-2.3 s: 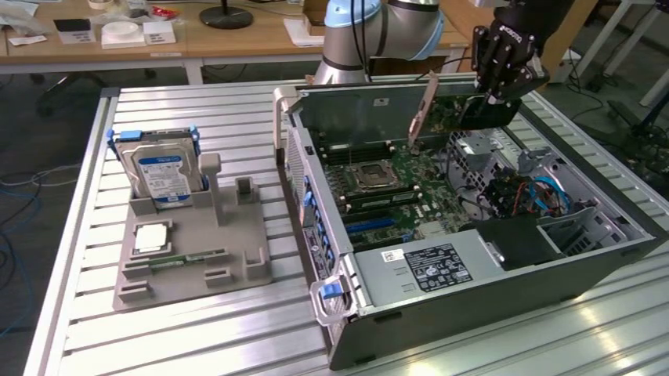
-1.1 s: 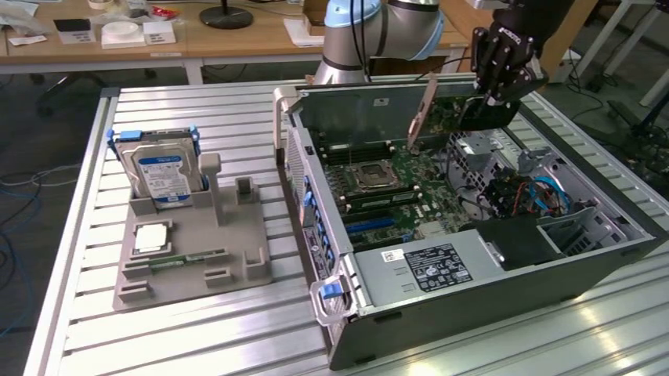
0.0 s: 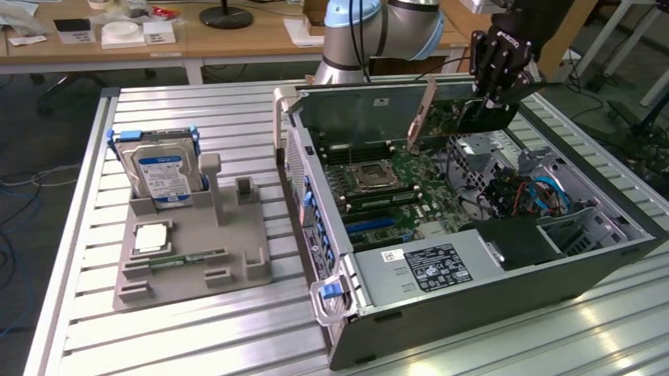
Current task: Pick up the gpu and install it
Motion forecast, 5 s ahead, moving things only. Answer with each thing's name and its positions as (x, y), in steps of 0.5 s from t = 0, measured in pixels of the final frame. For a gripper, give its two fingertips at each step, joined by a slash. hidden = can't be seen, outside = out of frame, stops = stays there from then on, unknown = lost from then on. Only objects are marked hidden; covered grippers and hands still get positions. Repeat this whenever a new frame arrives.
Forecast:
graphics card: (463, 115) (463, 116) (462, 116) (462, 117) (460, 118) (455, 121) (449, 122) (445, 122) stops
gripper: (475, 110)/(481, 117) (475, 110)/(480, 117) (474, 111)/(480, 118) (474, 113)/(480, 120) (472, 113)/(478, 121) (467, 115)/(472, 122) (462, 116)/(468, 123) (457, 117)/(463, 124) stops

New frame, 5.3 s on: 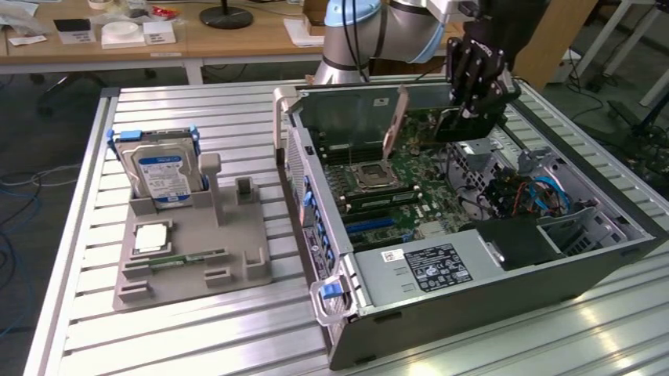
graphics card: (440, 124) (439, 126) (439, 128) (438, 130) (437, 131) (436, 134) stops
gripper: (452, 119)/(458, 127) (450, 123)/(456, 130) (450, 124)/(455, 132) (450, 124)/(455, 132) (449, 126)/(454, 134) (448, 129)/(453, 136) stops

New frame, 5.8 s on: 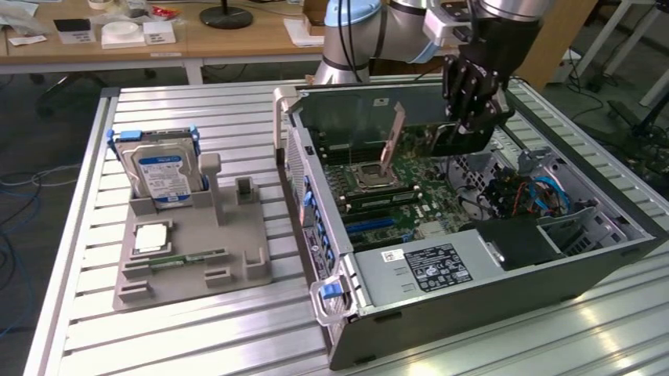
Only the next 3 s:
graphics card: (437, 140) (437, 141) (436, 141) (435, 143) (433, 145) (430, 149) (426, 154)
gripper: (449, 134)/(454, 142) (448, 136)/(453, 144) (448, 136)/(453, 144) (447, 137)/(452, 145) (445, 139)/(451, 147) (442, 144)/(447, 152) (438, 149)/(442, 157)

